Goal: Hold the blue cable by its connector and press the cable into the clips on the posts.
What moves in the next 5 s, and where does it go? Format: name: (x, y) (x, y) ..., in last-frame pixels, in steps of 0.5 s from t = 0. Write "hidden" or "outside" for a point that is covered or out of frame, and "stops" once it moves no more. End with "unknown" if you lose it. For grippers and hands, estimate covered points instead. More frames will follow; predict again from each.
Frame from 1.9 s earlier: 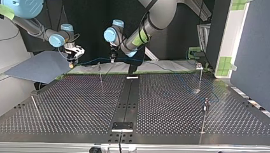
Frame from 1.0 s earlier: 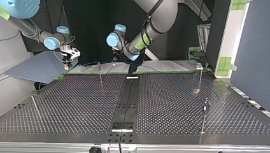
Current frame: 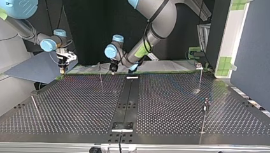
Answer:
blue cable with connector: (160, 75) (159, 77) (160, 78) (160, 78) (160, 76) (160, 74) (160, 72) (160, 71) stops
robot's left gripper: (113, 74) (114, 78) (116, 79) (116, 81) (117, 78) (118, 75) (115, 65) (107, 58) (105, 54) (102, 58) (104, 58)
robot's right gripper: (65, 70) (64, 73) (67, 75) (69, 78) (71, 78) (72, 78) (73, 77) (74, 77) stops

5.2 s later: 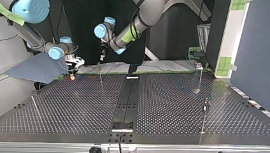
blue cable with connector: (160, 69) (160, 68) (160, 68) (160, 68) (160, 68) (160, 67) (161, 65) (161, 63) stops
robot's left gripper: (103, 58) (101, 59) (102, 59) (102, 59) (103, 58) (103, 57) (104, 52) (108, 46) (107, 46) (106, 55) (109, 56)
robot's right gripper: (75, 76) (76, 76) (76, 76) (76, 76) (76, 74) (78, 66) (79, 63) (78, 60) (80, 56) stops

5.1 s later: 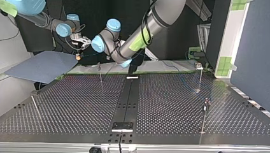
robot's left gripper: (110, 56) (111, 59) (118, 52) (118, 49) (117, 44) (119, 45) (116, 49) (116, 49) (117, 51) (119, 50) (121, 51)

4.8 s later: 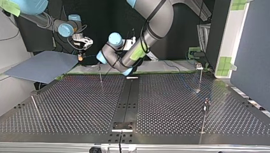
robot's left gripper: (120, 50) (121, 53) (124, 54) (123, 51) (121, 53) (122, 54) (123, 52) (122, 52) (121, 53) (120, 56) (115, 54)

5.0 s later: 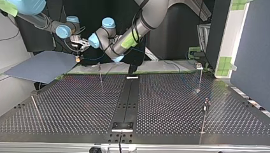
blue cable with connector: (161, 59) (160, 60) (160, 61) (160, 64) (159, 67) (159, 69) (159, 70) stops
robot's left gripper: (115, 54) (117, 50) (113, 52) (109, 55) (108, 62) (109, 69) (109, 69) (110, 70) (110, 69) (111, 69) (113, 70)
robot's right gripper: (81, 59) (80, 59) (77, 62) (75, 64) (75, 65) (75, 65) (74, 66) (75, 66) (72, 66) (70, 70) (69, 70)

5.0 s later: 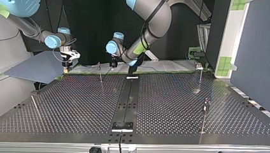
robot's left gripper: (113, 70) (114, 72) (114, 75) (114, 77) (115, 78) (116, 80) (113, 78) (115, 75) (108, 72) (107, 65) (104, 60)

